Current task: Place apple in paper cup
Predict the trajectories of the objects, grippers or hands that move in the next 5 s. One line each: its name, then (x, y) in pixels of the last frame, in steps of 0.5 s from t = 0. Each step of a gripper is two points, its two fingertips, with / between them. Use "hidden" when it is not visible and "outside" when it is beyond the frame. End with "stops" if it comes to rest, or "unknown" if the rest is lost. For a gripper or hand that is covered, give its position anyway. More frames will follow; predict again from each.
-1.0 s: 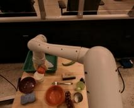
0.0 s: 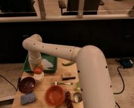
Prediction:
red apple: (38, 70) (38, 72) (39, 74) (39, 75) stops
robot's right gripper: (41, 72)/(31, 73) (44, 71)/(28, 73) stops

